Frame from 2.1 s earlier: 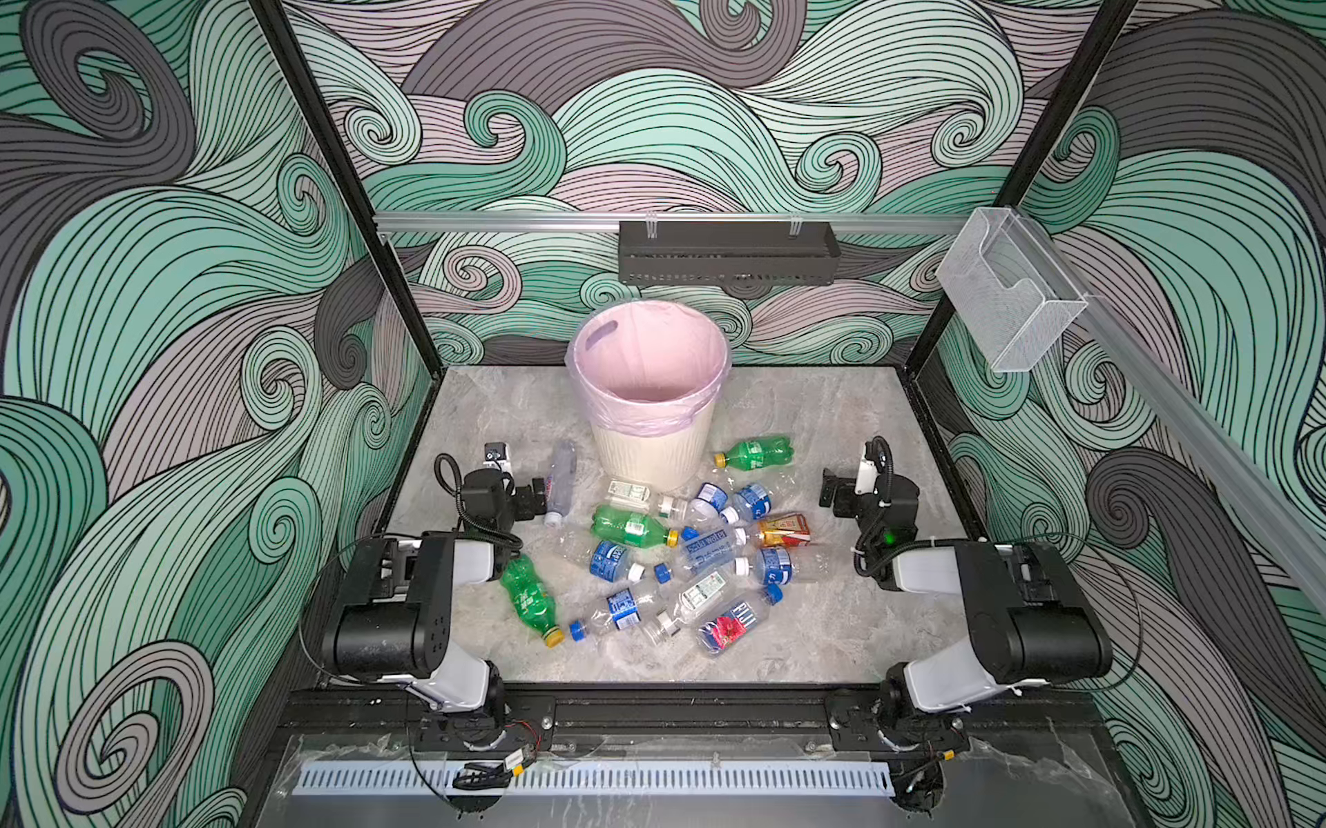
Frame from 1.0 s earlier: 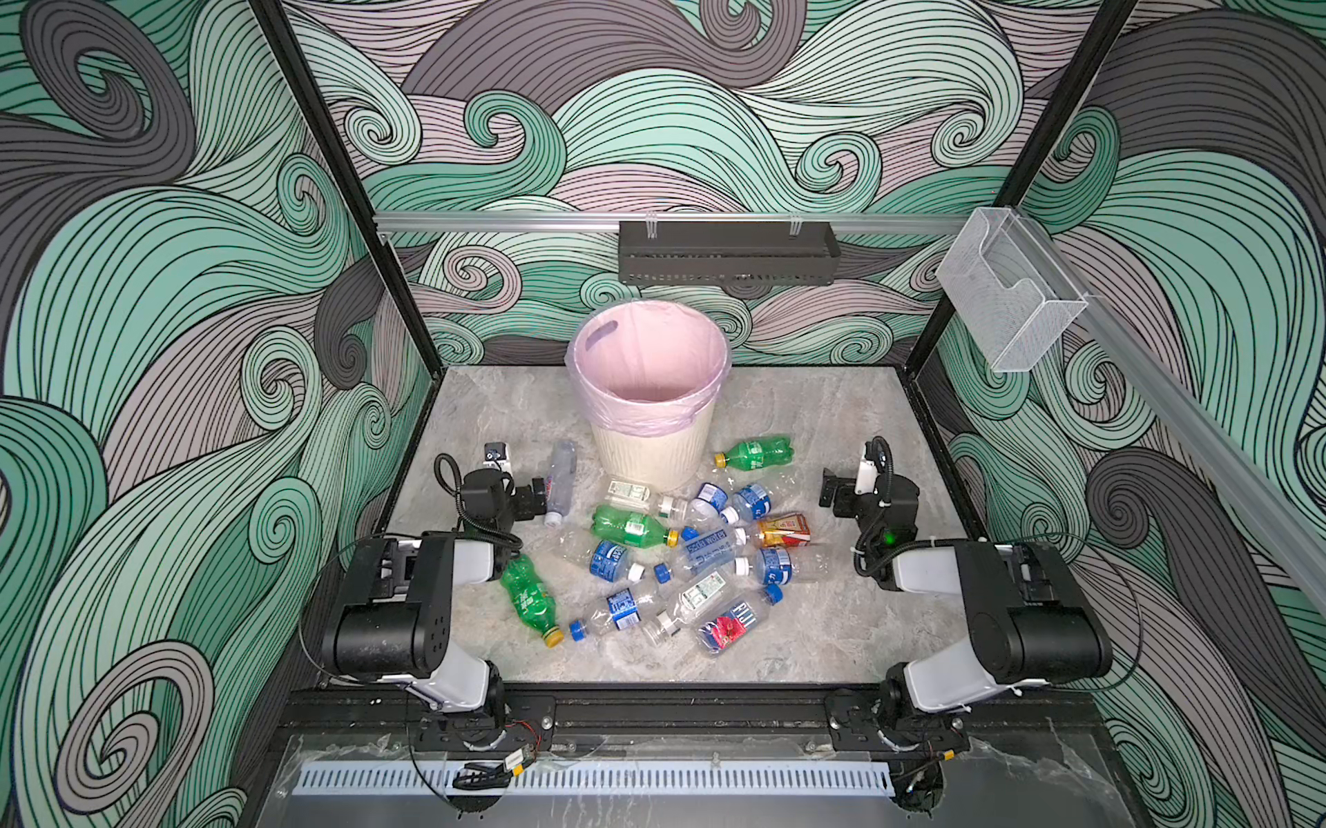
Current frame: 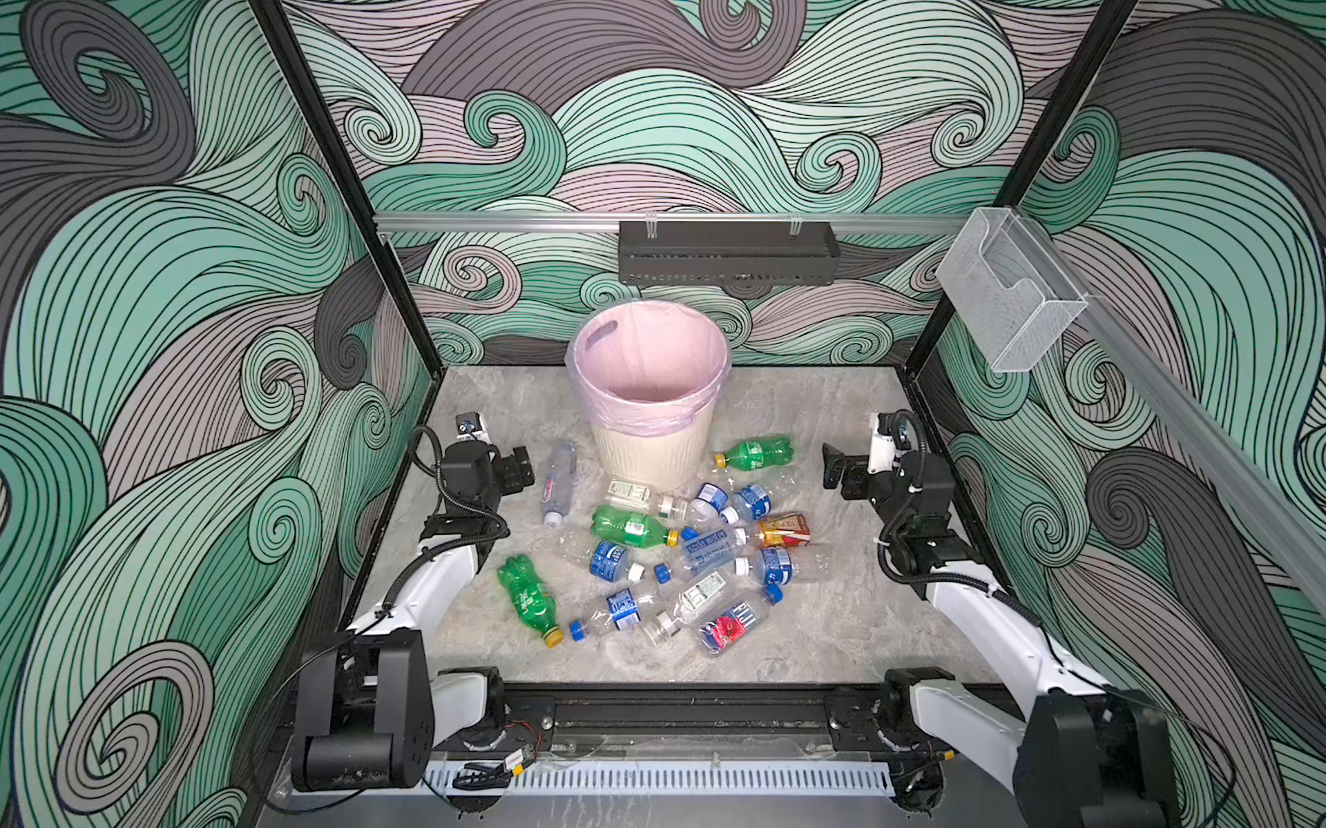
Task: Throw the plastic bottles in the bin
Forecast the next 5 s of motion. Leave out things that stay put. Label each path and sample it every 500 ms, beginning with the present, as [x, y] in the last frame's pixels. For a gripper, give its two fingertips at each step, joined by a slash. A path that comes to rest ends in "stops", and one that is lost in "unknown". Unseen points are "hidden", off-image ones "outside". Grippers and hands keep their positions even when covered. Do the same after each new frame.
blue-label bottle with white cap: [785, 563] [785, 563] [785, 563] [785, 563] [785, 563] [783, 563] [781, 555] [777, 540] [771, 487] [734, 415] [646, 393]
left gripper: [530, 480]/[522, 449] [553, 492]/[545, 458] [558, 534]/[555, 497] [553, 545]/[554, 506] [554, 549]/[558, 510] [555, 549]/[559, 511] [555, 549]/[559, 511] [555, 549]/[559, 511] [555, 546]/[556, 507] [553, 544]/[552, 505] [551, 527]/[542, 490]
right gripper: [827, 484]/[827, 447] [797, 514]/[775, 485] [799, 558]/[771, 535] [803, 589]/[778, 564] [796, 591]/[773, 565] [791, 588]/[773, 556] [789, 580]/[772, 547] [787, 567]/[771, 534] [788, 524]/[765, 490] [759, 453]/[734, 420] [720, 425]/[693, 393]

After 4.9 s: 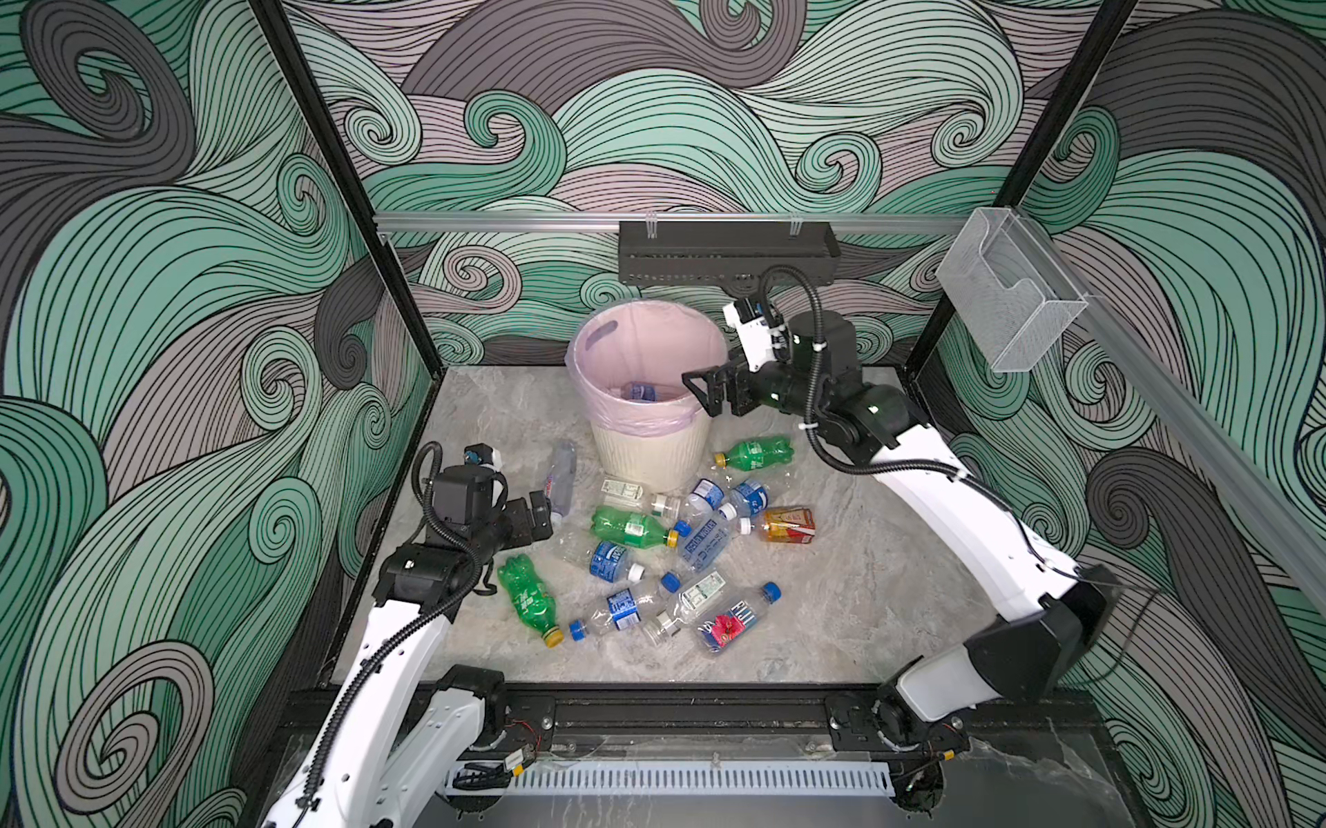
clear unlabelled bottle: [559, 478] [559, 478] [559, 479] [559, 480] [553, 474] [543, 466] [536, 473] [541, 484] [617, 325] [640, 346] hidden
left gripper: [549, 530]/[541, 493] [561, 509]/[551, 476] [564, 497]/[564, 469] [548, 498]/[575, 482] [536, 496]/[570, 481] [526, 491]/[557, 472] [525, 496]/[554, 478] [530, 515]/[559, 499] [605, 342]/[638, 320] [577, 451]/[600, 413] [555, 552]/[568, 507]
right gripper: [711, 410]/[684, 379] [783, 522]/[756, 482] [796, 560]/[775, 519] [797, 565]/[776, 522] [799, 567]/[779, 524] [800, 567]/[781, 524] [798, 567]/[780, 526] [796, 565]/[779, 526] [792, 561]/[775, 522] [796, 566]/[776, 528] [789, 563]/[766, 532]

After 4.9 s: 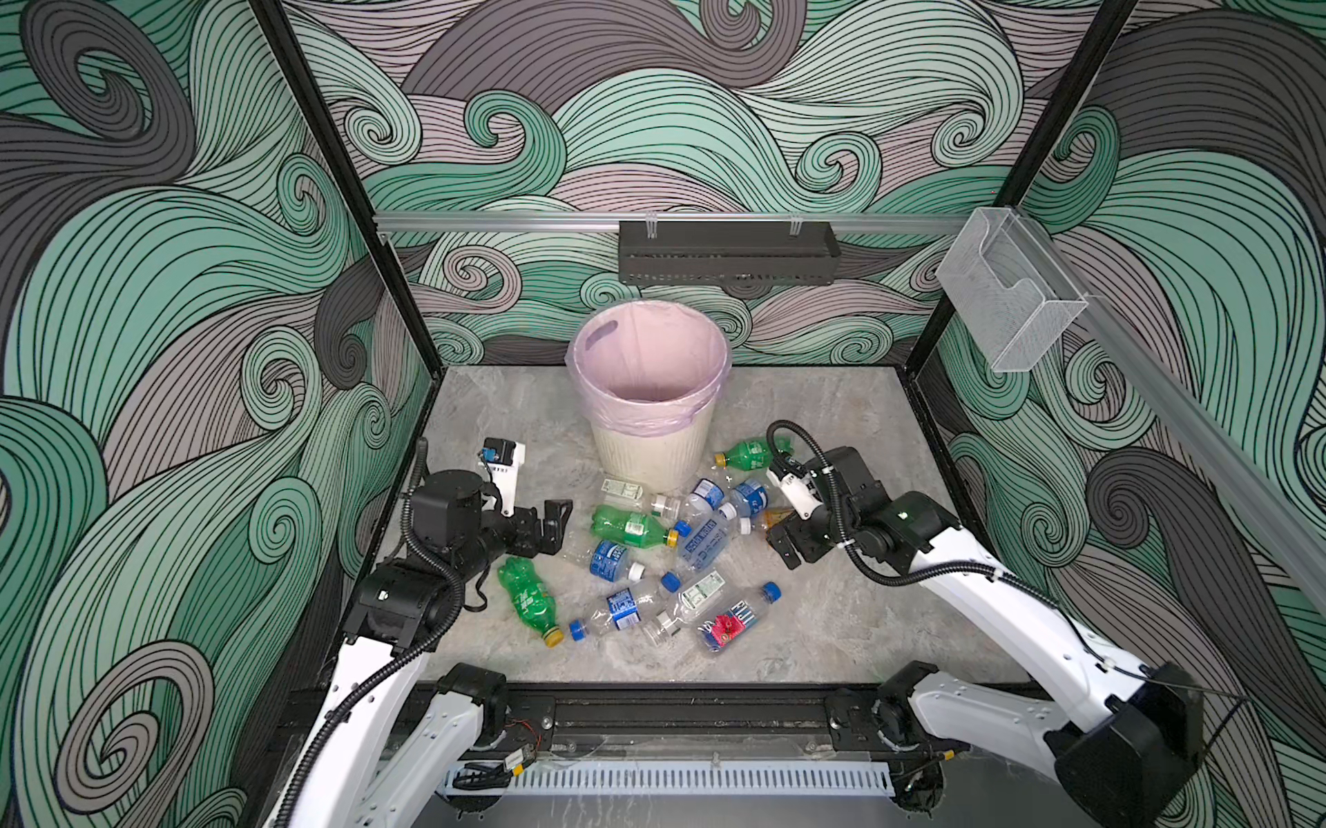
amber bottle with red label: [783, 526] [783, 526] [785, 528] [783, 536] [781, 546] [785, 533] [789, 526] [746, 406] [672, 393] [648, 397] [644, 402]
left gripper: [555, 549]/[570, 503] [553, 561]/[564, 517] [553, 559]/[562, 516] [553, 557]/[563, 513] [553, 555]/[564, 511] [553, 556]/[562, 512] [551, 555]/[557, 511] [547, 551]/[547, 509] [540, 549]/[532, 506] [530, 561]/[527, 518] [523, 582]/[536, 545]
right gripper: [791, 567]/[769, 534] [781, 553]/[758, 526] [771, 549]/[758, 520] [769, 556]/[772, 523] [769, 555]/[788, 531] [784, 552]/[785, 522] [800, 555]/[785, 517] [762, 441]/[742, 410] [730, 436]/[702, 403] [756, 493]/[731, 455] [781, 534]/[760, 492]

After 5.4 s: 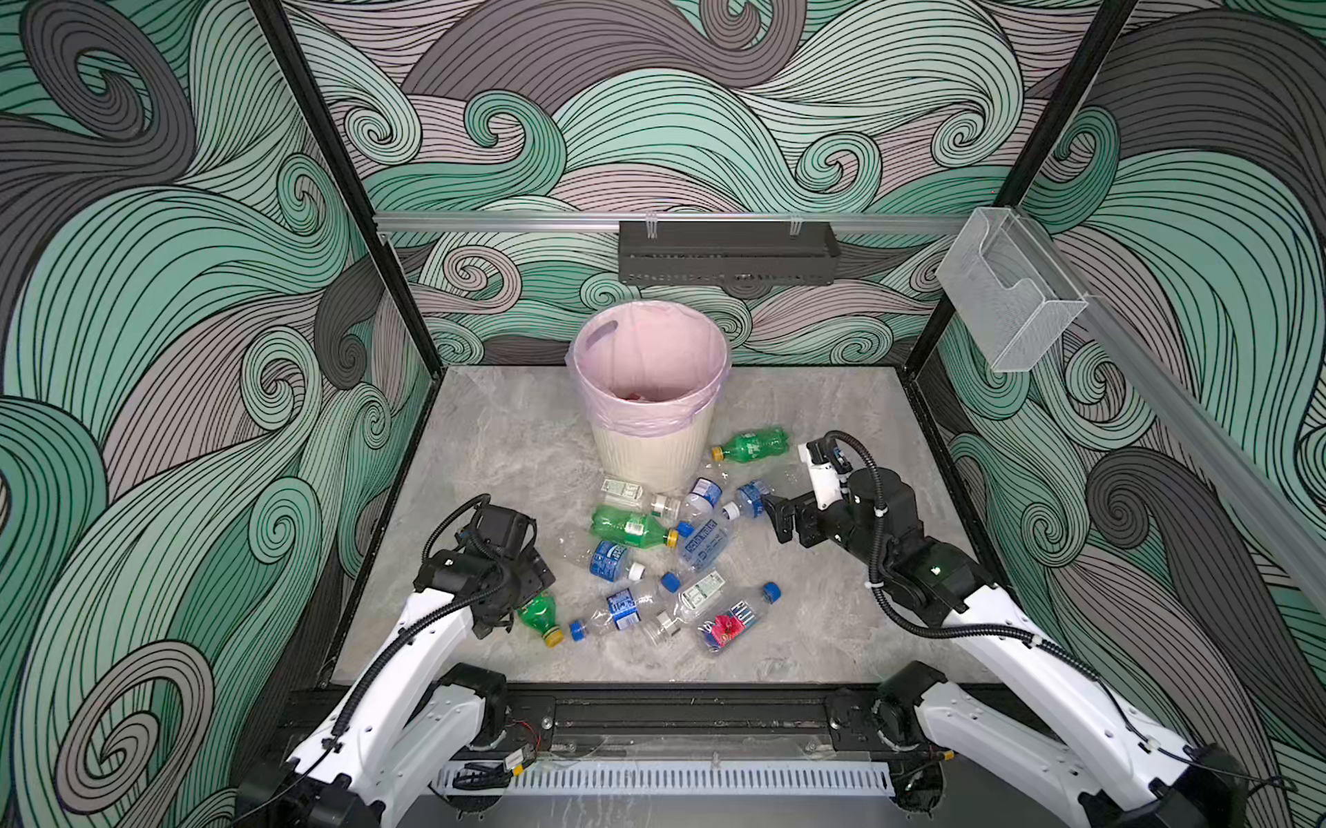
green bottle with yellow cap: [530, 598] [532, 598] [529, 593] [523, 566] [534, 442] [600, 413] [657, 395] stops
blue-label bottle with white cap: [762, 493] [762, 493] [762, 493] [762, 493] [762, 493] [762, 493] [762, 493] [762, 493] [773, 502] [784, 513] [791, 517]
left gripper: [520, 600]/[551, 573] [522, 609]/[556, 585] [519, 606]/[552, 585] [513, 578]/[545, 559] [523, 458]/[552, 442] [549, 441]/[571, 409] [567, 455]/[582, 410] [554, 540]/[561, 495] [551, 548]/[556, 504] [549, 554]/[553, 510] [551, 557]/[553, 515]
right gripper: [783, 540]/[765, 497] [783, 542]/[765, 499] [785, 546]/[766, 502] [785, 551]/[767, 511] [787, 555]/[770, 515] [784, 555]/[772, 518] [779, 549]/[772, 514] [762, 516]/[765, 482] [762, 506]/[781, 488] [768, 509]/[797, 503] [776, 517]/[803, 506]

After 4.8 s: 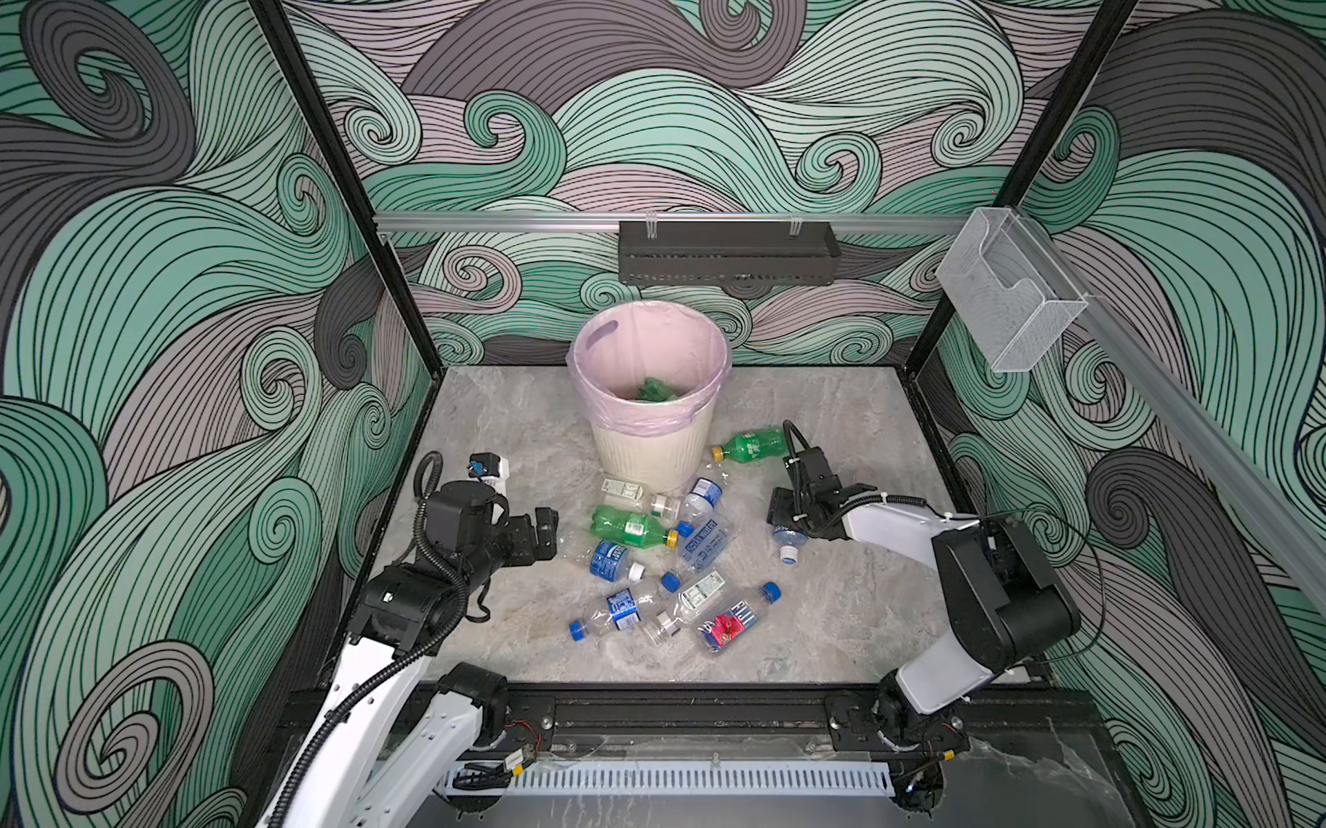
blue-label bottle with white cap: [787, 520] [796, 513] [785, 460] [689, 362] [624, 373] hidden hidden hidden hidden hidden hidden
blue-label bottle with white cap: [599, 557] [599, 557] [599, 557] [599, 557] [599, 557] [599, 557] [599, 557] [588, 558] [576, 558] [560, 552] [545, 540]
left gripper: [549, 555]/[553, 511] [553, 561]/[553, 520] [557, 564]/[558, 523] [561, 569]/[565, 528] [569, 566]/[570, 528] [575, 564]/[575, 529] [572, 567]/[586, 532] [568, 567]/[590, 537] [559, 566]/[587, 540] [542, 561]/[573, 535] [528, 542]/[559, 520]
right gripper: [773, 517]/[802, 511] [781, 517]/[804, 499] [788, 478]/[773, 449] [731, 379]/[708, 344] [741, 431]/[720, 392] [783, 507]/[761, 464] [796, 542]/[777, 499] [797, 545]/[778, 501] [798, 547]/[779, 504] stops

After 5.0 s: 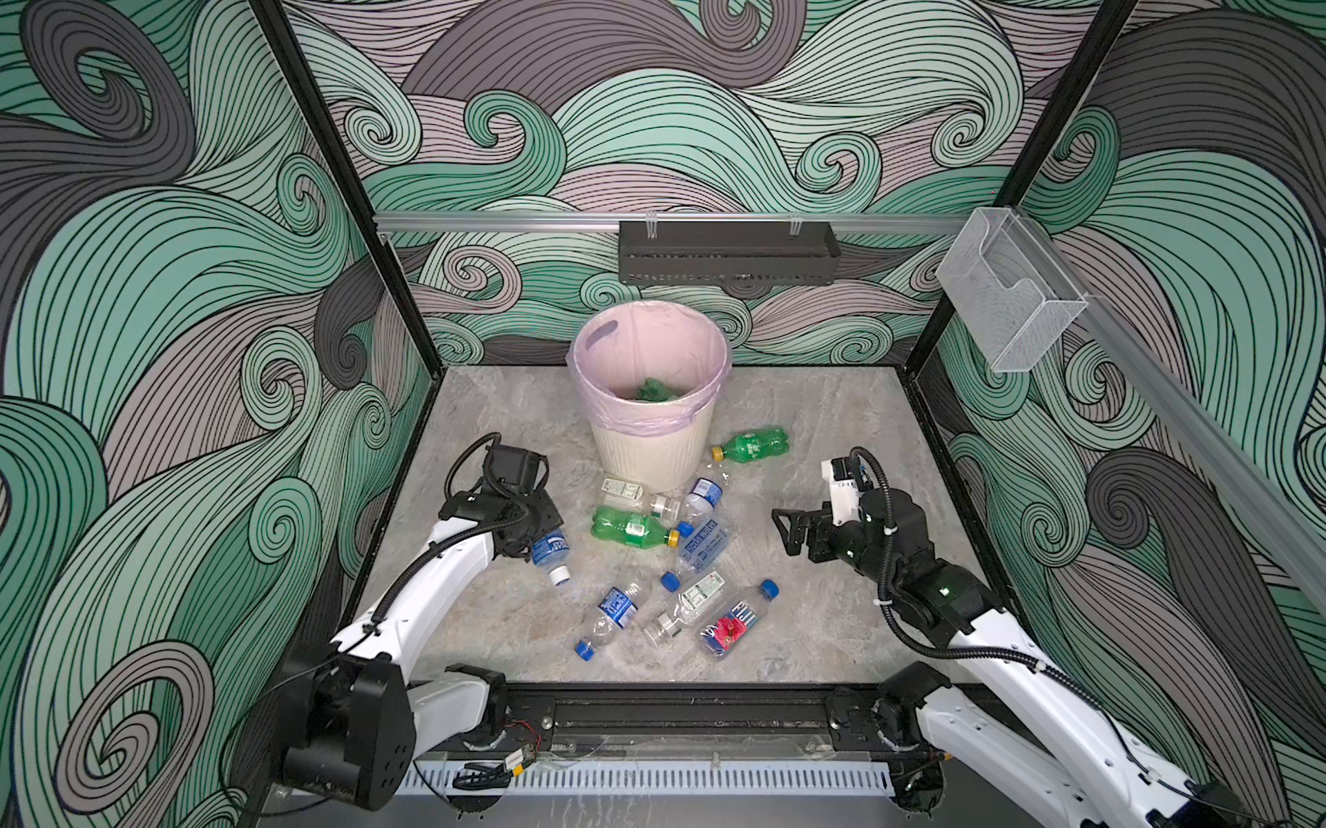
blue-label bottle with white cap: [545, 540] [535, 495] [636, 329] hidden hidden hidden hidden hidden hidden hidden hidden
red-flower bottle with blue cap: [736, 621] [736, 621] [736, 621] [736, 621] [736, 621] [732, 620] [732, 620] [735, 625] [738, 631] [750, 632] [762, 629]
left gripper: [528, 542]/[559, 520] [518, 493]/[549, 470] [614, 321]/[636, 280] [586, 426]/[599, 384] [563, 523]/[569, 479] [561, 554]/[565, 512] [558, 557]/[561, 515] stops
right gripper: [791, 553]/[773, 511] [791, 561]/[773, 522] [796, 566]/[776, 525] [794, 584]/[769, 548] [769, 618]/[751, 588] [739, 629]/[731, 599] [741, 628]/[735, 594] [740, 627]/[747, 600] [723, 627]/[752, 614] [733, 624]/[767, 616] [748, 619]/[781, 613]

